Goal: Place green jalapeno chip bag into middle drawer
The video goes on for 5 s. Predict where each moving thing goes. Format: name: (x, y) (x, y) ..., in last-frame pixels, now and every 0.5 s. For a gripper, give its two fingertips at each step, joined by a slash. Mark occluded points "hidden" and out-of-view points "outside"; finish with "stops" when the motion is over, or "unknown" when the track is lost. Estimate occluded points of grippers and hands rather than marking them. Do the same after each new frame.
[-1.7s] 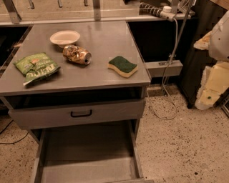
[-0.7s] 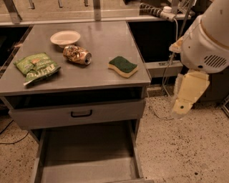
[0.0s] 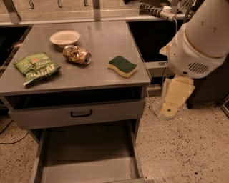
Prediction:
robot gripper: (166, 118)/(160, 52) (149, 117)/(147, 54) (133, 116)/(135, 56) (114, 113)/(118, 56) (89, 103)/(95, 51) (76, 95)/(82, 45) (74, 93)/(79, 44) (66, 82)/(68, 36) (60, 77)/(60, 33) (54, 72)/(52, 30) (50, 67)/(45, 28)

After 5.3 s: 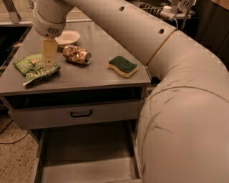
green jalapeno chip bag: (37, 68) (37, 68) (37, 68) (37, 68) (36, 68) (36, 67) (35, 65) (34, 62) stops
robot gripper: (49, 67)/(42, 28) (45, 71)/(34, 31) (43, 74)/(30, 34) (42, 77)/(28, 38) (40, 81)/(25, 42) (38, 83)/(22, 46) (36, 82)/(22, 47) (32, 75)/(26, 57) (31, 69)/(29, 63) stops

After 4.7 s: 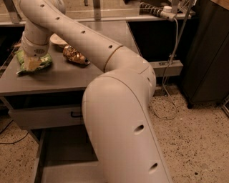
green jalapeno chip bag: (34, 60) (35, 62) (36, 63) (38, 66) (40, 72) (42, 76) (45, 85) (49, 105) (54, 128) (56, 152) (56, 164)
robot gripper: (31, 69)/(29, 63) (32, 69)/(30, 63) (32, 68)/(31, 63) (33, 70)/(32, 66) (35, 77)/(34, 73) (36, 82)/(35, 78) (39, 94)/(38, 89) (42, 115)/(41, 111) (43, 135)/(43, 131) (45, 147)/(45, 143) (46, 154)/(47, 151)

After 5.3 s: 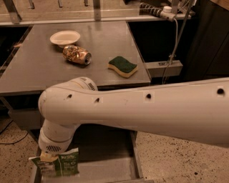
green jalapeno chip bag: (57, 164) (56, 175) (56, 174) (59, 172) (59, 170) (60, 167) (61, 165) (62, 169) (65, 173) (67, 176) (69, 176)
robot gripper: (48, 159)/(48, 157) (49, 165)/(49, 162) (49, 166)/(50, 163) (52, 165)/(53, 162) (53, 164)/(54, 161) (54, 163)/(55, 160) (55, 163)/(56, 160) (59, 167)/(60, 164) (64, 170)/(66, 167) (69, 172)/(70, 169) (71, 173)/(72, 169)

